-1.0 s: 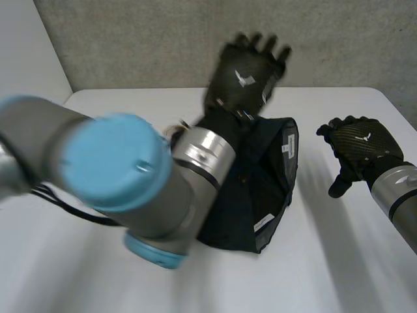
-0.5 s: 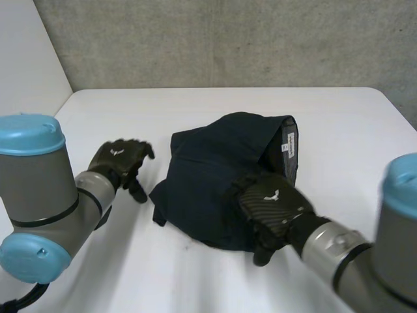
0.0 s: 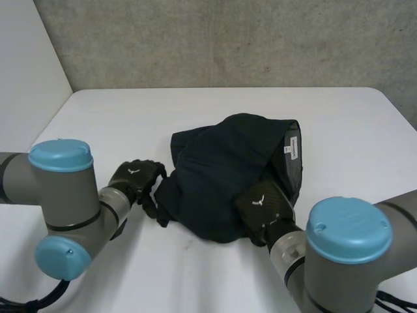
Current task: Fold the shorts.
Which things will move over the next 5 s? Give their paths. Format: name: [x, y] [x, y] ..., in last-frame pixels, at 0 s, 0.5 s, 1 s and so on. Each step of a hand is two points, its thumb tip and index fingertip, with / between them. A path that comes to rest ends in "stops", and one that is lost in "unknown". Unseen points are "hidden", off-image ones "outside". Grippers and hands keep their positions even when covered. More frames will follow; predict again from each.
dark navy shorts: [229, 177] [238, 164] [222, 167] [221, 178] [222, 173] [210, 70] [206, 134] [209, 164] [212, 173] [218, 177] [229, 175]
left gloved robot hand: [154, 215]/[164, 177] [169, 186]/[176, 166] [164, 142]/[172, 121] [172, 155]/[181, 135] [174, 139]/[183, 120] [143, 43]/[149, 25] [156, 155]/[162, 136] [159, 202]/[165, 183] [157, 218]/[162, 200] [159, 214]/[165, 196] [168, 179]/[174, 162]
right gloved robot hand: [253, 239]/[237, 210] [313, 162]/[303, 138] [303, 142]/[291, 121] [290, 177]/[274, 140] [282, 144]/[271, 122] [301, 43]/[292, 26] [283, 153]/[272, 131] [285, 193]/[274, 170] [295, 202]/[284, 178] [301, 199]/[292, 175] [304, 178]/[295, 158]

